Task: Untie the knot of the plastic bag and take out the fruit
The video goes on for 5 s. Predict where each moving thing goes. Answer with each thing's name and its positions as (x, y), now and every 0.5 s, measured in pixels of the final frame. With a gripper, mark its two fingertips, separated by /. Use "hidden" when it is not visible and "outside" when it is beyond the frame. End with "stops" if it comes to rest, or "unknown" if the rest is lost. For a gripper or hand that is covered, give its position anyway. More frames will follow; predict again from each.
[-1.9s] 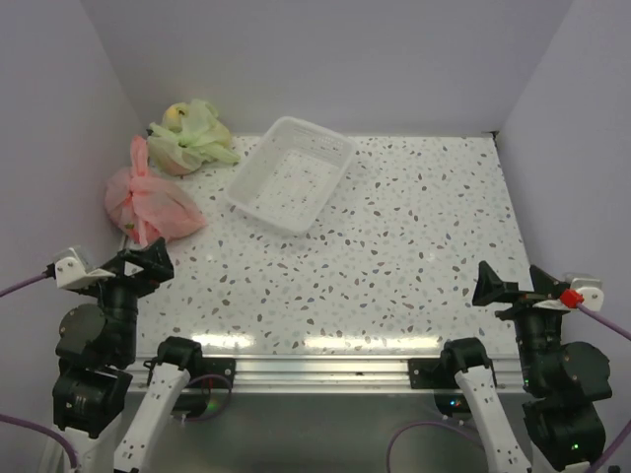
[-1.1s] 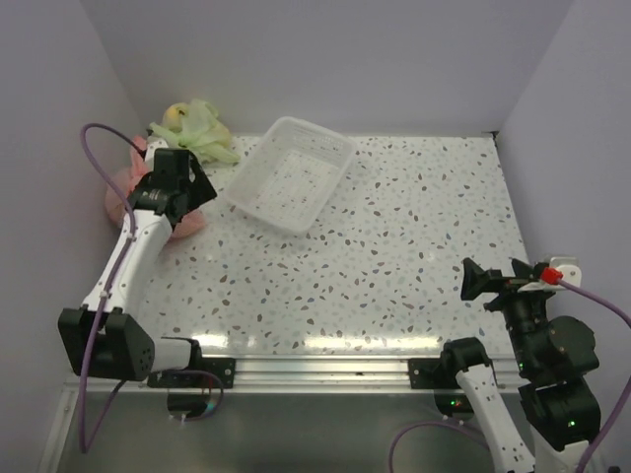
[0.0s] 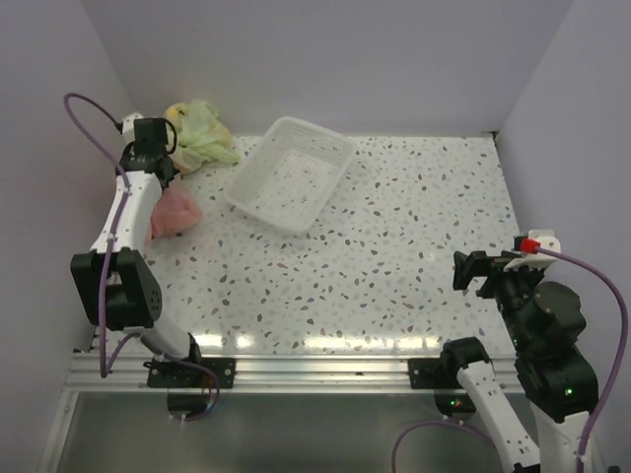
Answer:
pink plastic bag: (161, 201) (305, 153) (372, 260) (383, 285) (380, 287) (370, 289) (361, 274) (357, 279) (356, 283) (357, 275) (355, 275)
green apple: hidden hidden hidden hidden hidden hidden (368, 283) (364, 299) (363, 305) stops
robot's left gripper: (159, 178)/(159, 178) (298, 141)/(298, 141) (373, 266)/(373, 266) (340, 292)/(359, 314) (357, 276)/(384, 294) (352, 296)/(352, 296) (299, 262)/(299, 262) (304, 283)/(304, 283) (303, 283)/(303, 283) (293, 289)/(293, 289) (280, 275)/(313, 282)
robot's right gripper: (457, 250)/(501, 249) (455, 240)/(500, 240) (453, 232)/(497, 234) (413, 258)/(447, 259) (387, 255)/(416, 254) (395, 270)/(395, 270) (435, 244)/(435, 244) (395, 235)/(423, 230) (359, 265)/(370, 257) (407, 236)/(407, 236) (395, 244)/(395, 244)

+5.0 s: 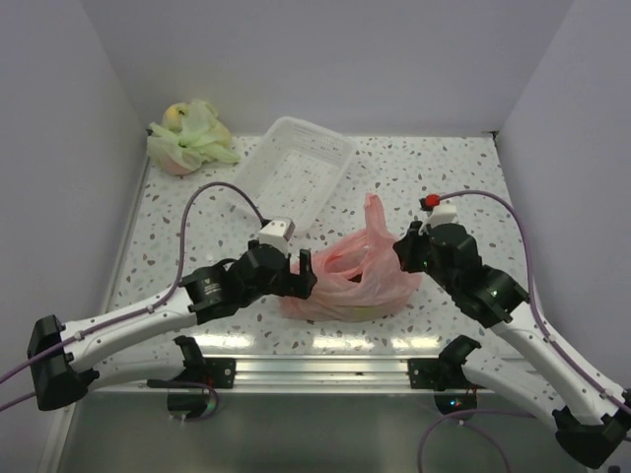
pink plastic bag: (355, 275) (351, 275) (350, 259) (335, 260) (331, 284) (332, 286) (330, 289) (346, 268) (357, 268) (352, 272) (350, 275)
small green striped watermelon: hidden hidden hidden hidden hidden hidden (323, 294) hidden hidden (349, 278) (349, 281)
bunch of brown longans: hidden hidden hidden hidden hidden hidden hidden (366, 253) (369, 254) (369, 262) (370, 267)
robot's left gripper: (282, 270)/(315, 278) (316, 243)/(348, 259) (293, 202)/(296, 202) (274, 227)/(274, 227) (274, 269)/(277, 269) (274, 269)/(277, 269) (271, 275)/(275, 275) (276, 274)/(281, 275) (294, 270)/(298, 271) (289, 278)/(293, 278) (272, 272)/(299, 269)
robot's right gripper: (396, 244)/(396, 244) (398, 245)/(398, 245) (423, 233)/(423, 233) (416, 232)/(416, 232) (391, 258)/(427, 248) (336, 249)/(364, 224) (332, 288)/(342, 275) (384, 225)/(384, 225) (369, 217)/(404, 212) (392, 282)/(426, 281) (402, 302)/(406, 303)

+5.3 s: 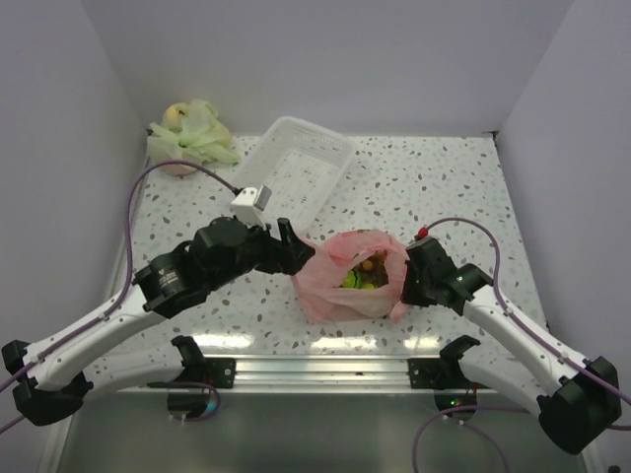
robot's left gripper: (284, 245)/(313, 250) (354, 269)/(372, 280) (282, 271)/(307, 273) (294, 282)/(323, 297) (312, 264)/(346, 276) (317, 276)/(350, 283) (345, 266)/(371, 272) (319, 327)/(327, 332) (316, 302)/(344, 316) (323, 284)/(357, 291) (316, 276)/(349, 279)

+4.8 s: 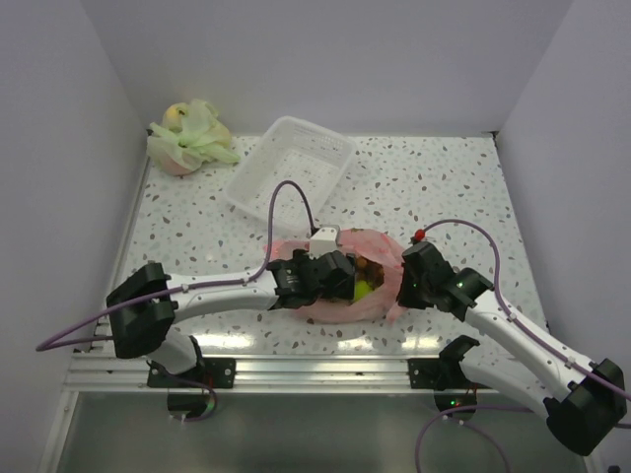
small green striped watermelon: (339, 282) (341, 284) (343, 271) (361, 267) (323, 183) (290, 173) (280, 188) (268, 197) (262, 200) stops
robot's left gripper: (315, 279)/(350, 284) (322, 274)/(351, 277) (328, 267)/(357, 276) (345, 254)/(370, 267) (316, 134)/(346, 137) (271, 164)/(301, 164) (270, 156)/(303, 156) (336, 215)/(371, 228) (348, 272)/(379, 279) (358, 269)/(383, 272) (370, 263)/(370, 264)
robot's right gripper: (398, 299)/(398, 299) (396, 298)/(397, 298) (403, 296)/(403, 296) (404, 292)/(404, 292) (403, 292)/(403, 292) (402, 289)/(403, 289) (404, 288)/(404, 288) (405, 287)/(405, 287) (405, 298)/(405, 298) (400, 295)/(400, 295) (401, 294)/(401, 294)

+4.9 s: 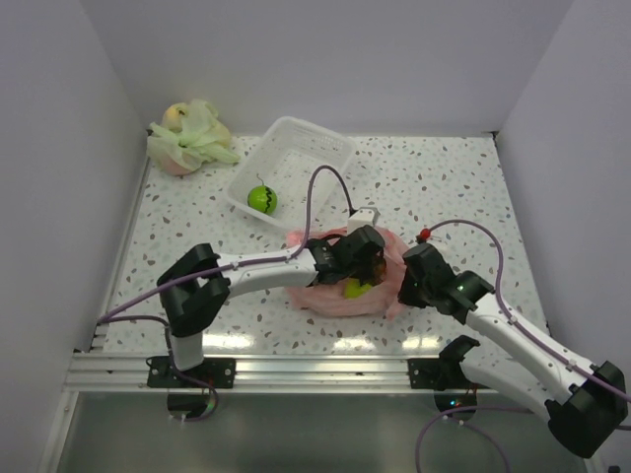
bunch of brown longans: (370, 269) (359, 281) (356, 282) (361, 218) (307, 151) (296, 177) (294, 188) stops
robot's left gripper: (370, 266)/(371, 266) (352, 271)/(353, 271) (339, 286)/(340, 286) (346, 228)/(346, 229) (296, 156)/(296, 156) (271, 168)/(301, 163) (295, 178)/(327, 184) (359, 274)/(381, 288) (356, 279)/(377, 286) (343, 276)/(373, 282) (343, 281)/(371, 287)
robot's right gripper: (400, 295)/(400, 295) (406, 282)/(406, 282) (404, 273)/(404, 273) (407, 287)/(407, 287) (409, 290)/(409, 290) (408, 291)/(408, 291) (408, 291)/(408, 291) (408, 291)/(408, 291) (407, 292)/(407, 292) (405, 295)/(405, 295) (404, 297)/(404, 297)

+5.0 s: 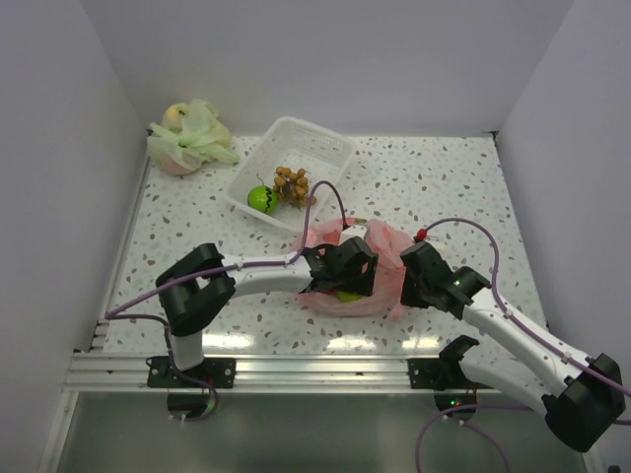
pink plastic bag: (353, 268) (349, 270) (347, 270) (344, 269) (346, 269) (349, 269) (350, 267) (349, 259) stops
green apple: (349, 289) (366, 279) (332, 228) (298, 178) (304, 174) (311, 167) (310, 163) (305, 159) (305, 159) (305, 159) hidden
round red fruit: hidden hidden hidden (347, 265) (348, 265) (349, 264) hidden hidden hidden (353, 264) (328, 175)
small red-orange fruit: (323, 284) (323, 284) (323, 283) (323, 282) (323, 282) (323, 283) hidden hidden hidden hidden (326, 260)
robot's left gripper: (343, 280)/(371, 287) (357, 264)/(384, 278) (304, 156)/(335, 157) (282, 164)/(311, 159) (277, 161)/(310, 158) (334, 245)/(368, 257) (335, 266)/(365, 277) (333, 251)/(366, 259) (343, 243)/(370, 250) (336, 263)/(364, 277) (322, 171)/(354, 178)

